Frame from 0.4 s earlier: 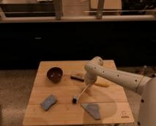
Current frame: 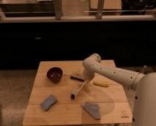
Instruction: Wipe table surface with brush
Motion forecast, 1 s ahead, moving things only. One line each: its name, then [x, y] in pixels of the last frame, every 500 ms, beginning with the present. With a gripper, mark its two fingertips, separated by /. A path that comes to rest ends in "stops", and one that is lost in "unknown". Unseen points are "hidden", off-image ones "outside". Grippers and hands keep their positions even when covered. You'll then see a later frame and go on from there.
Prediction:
white dish brush with black bristles: [79, 90] [74, 89] [72, 92]
robot's right gripper: [87, 82]/[85, 80] [82, 80]/[80, 79] [80, 84]/[78, 82]

